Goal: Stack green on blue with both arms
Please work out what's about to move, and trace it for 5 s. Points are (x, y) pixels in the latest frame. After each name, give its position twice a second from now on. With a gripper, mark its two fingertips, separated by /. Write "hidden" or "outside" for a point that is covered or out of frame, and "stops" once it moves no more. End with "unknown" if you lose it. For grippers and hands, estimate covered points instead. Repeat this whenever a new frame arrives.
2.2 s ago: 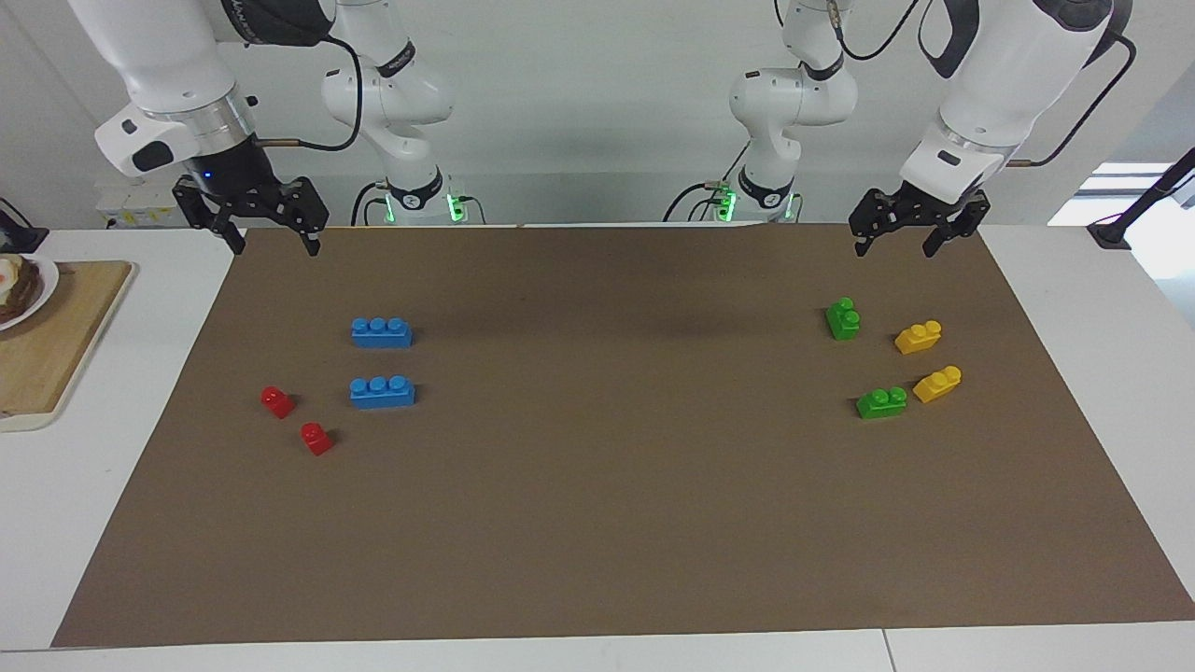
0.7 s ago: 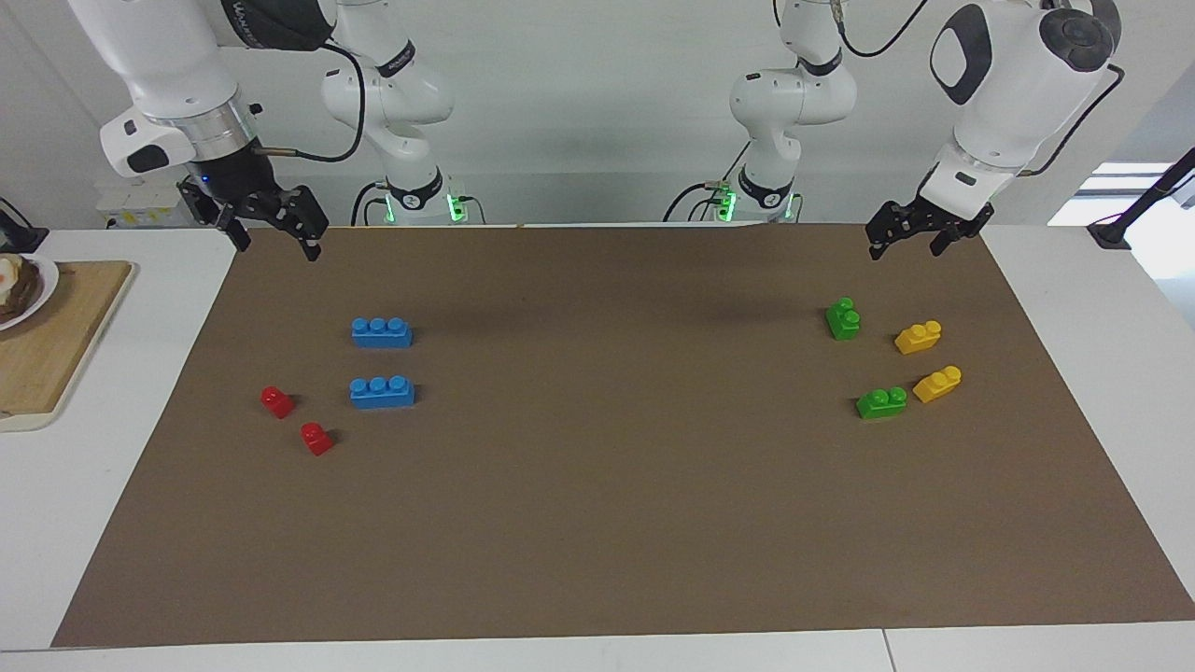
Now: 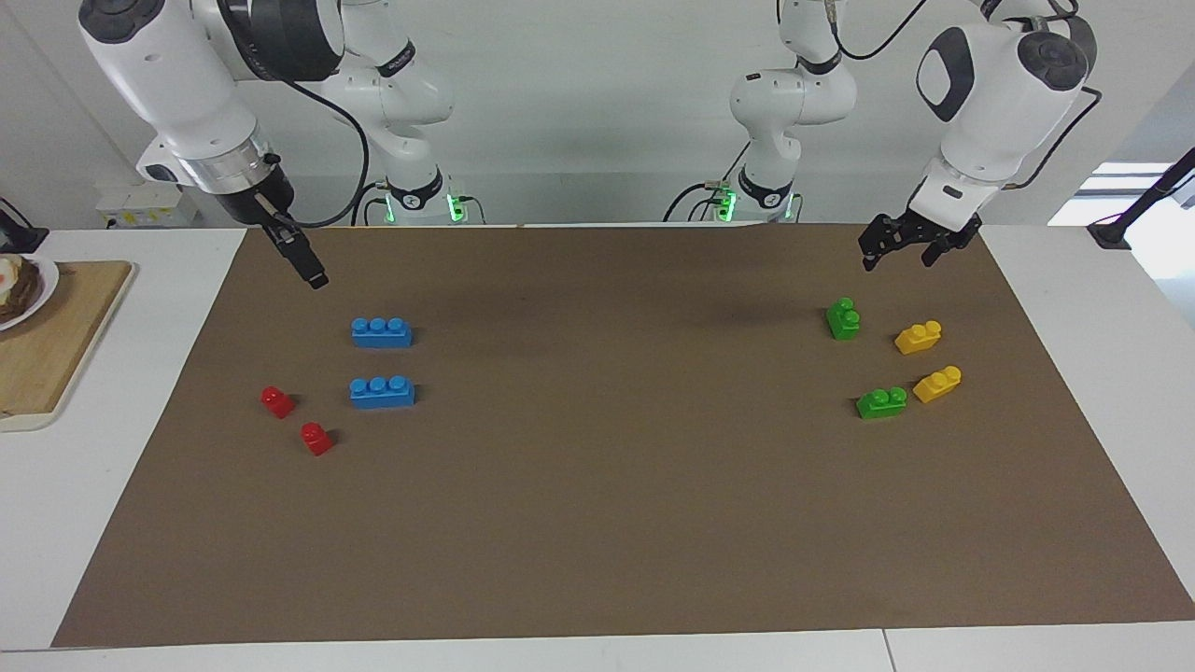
long blue brick: (383, 392) (383, 392) (383, 392) (383, 392) (383, 392) (383, 392) (383, 392) (384, 393) (402, 393) (513, 370) (581, 350)
robot's left gripper: (871, 266)/(925, 261) (858, 290)/(906, 283) (836, 297)/(881, 291) (830, 309)/(874, 303) (825, 319)/(864, 314) (824, 320)/(861, 315) (833, 321)/(848, 319) (845, 318)/(861, 314) (848, 318)/(863, 313) (841, 327)/(854, 318) (832, 332)/(842, 321)
robot's right gripper: (293, 245)/(320, 284) (300, 279)/(306, 322) (333, 329)/(329, 376) (342, 348)/(338, 394) (357, 358)/(356, 402) (362, 368)/(362, 412) (370, 380)/(368, 412) (376, 389)/(375, 406) (382, 391)/(380, 408) (501, 363)/(499, 382) (589, 340)/(590, 358)

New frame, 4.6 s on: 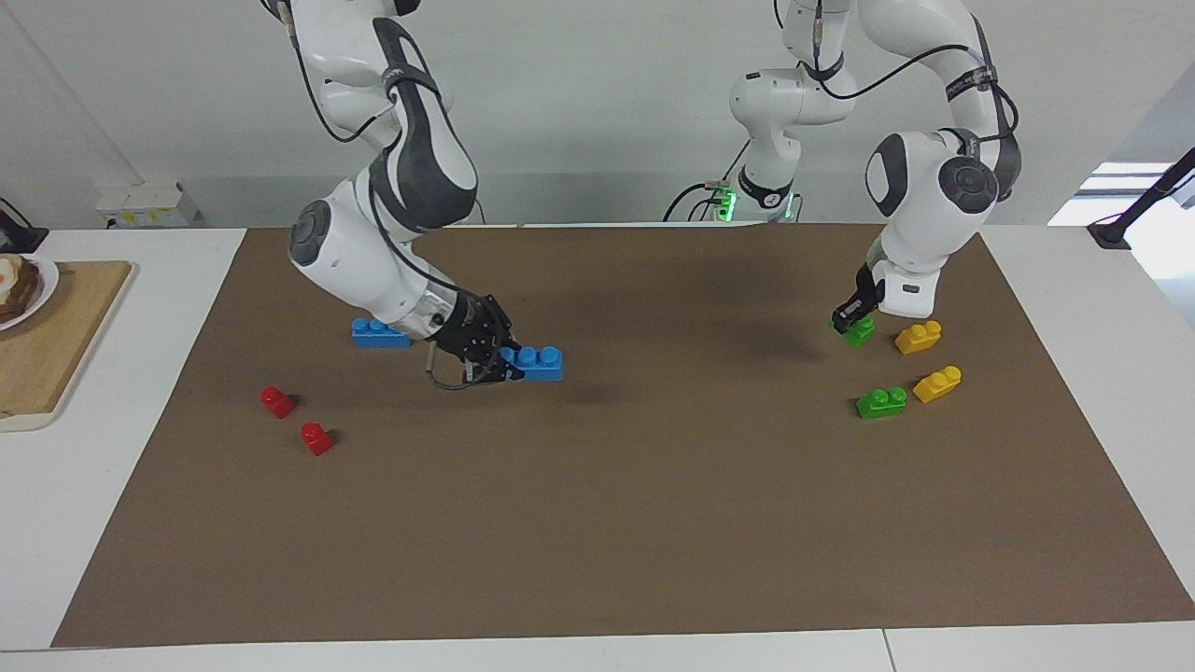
long blue brick: (532, 364) (591, 348) (620, 347) (628, 355) (632, 364) (634, 369) stops
green brick: (857, 327) (846, 325) (808, 325) (783, 329) (761, 335) (722, 337) (682, 338) (665, 342) (651, 348) stops
robot's left gripper: (842, 329)/(855, 320) (826, 333)/(835, 321) (797, 334)/(799, 318) (798, 342)/(795, 325) (768, 347)/(760, 330) (726, 351)/(718, 335) (679, 348)/(672, 333) (666, 361)/(660, 346) (644, 359)/(642, 344) stops
robot's right gripper: (520, 357)/(519, 376) (597, 339)/(598, 356) (613, 342)/(613, 358) (629, 344)/(630, 359) (625, 358)/(626, 373) (628, 363)/(629, 378) stops

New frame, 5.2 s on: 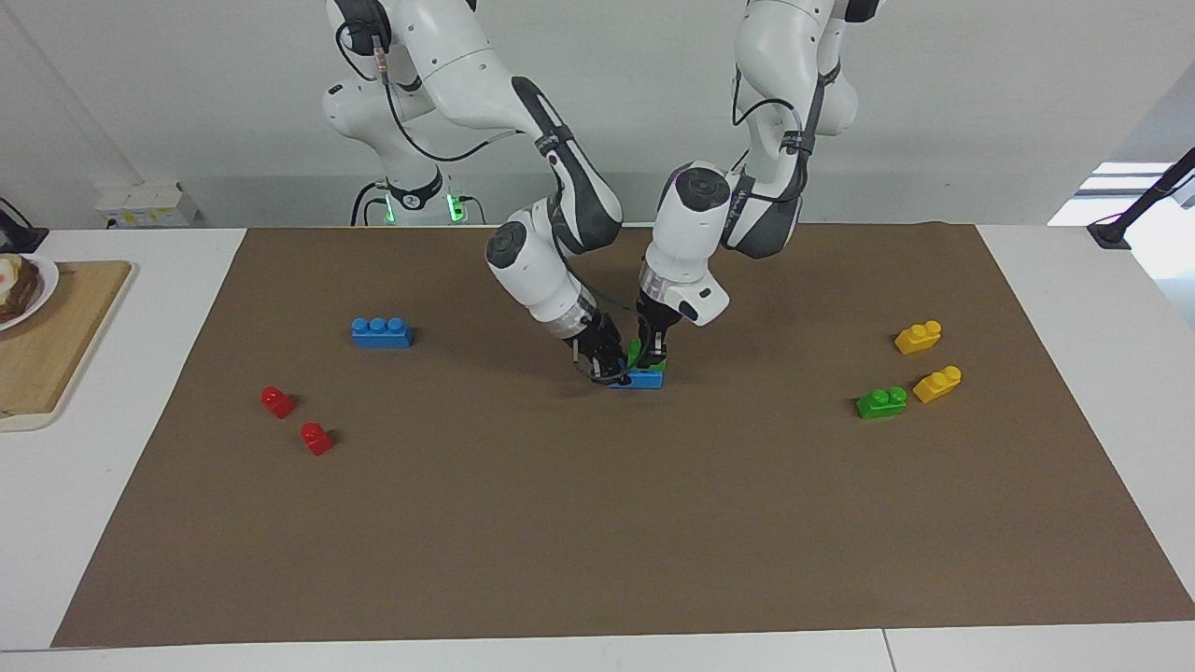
robot's left gripper: (643, 367)/(642, 352) (642, 372)/(641, 357) (641, 372)/(641, 357) (653, 386)/(653, 352) (678, 381)/(674, 337) (761, 348)/(762, 302) (855, 306)/(874, 268) (870, 280)/(913, 256) (882, 270)/(928, 249) (881, 267)/(927, 247) (889, 256)/(940, 244)
robot's right gripper: (627, 368)/(627, 383) (628, 367)/(628, 382) (627, 365)/(628, 384) (624, 352)/(624, 392) (619, 356)/(617, 397) (595, 344)/(592, 390) (521, 316)/(519, 364) (431, 291)/(446, 329) (360, 273)/(403, 291) (313, 258)/(374, 256) (294, 249)/(358, 247)

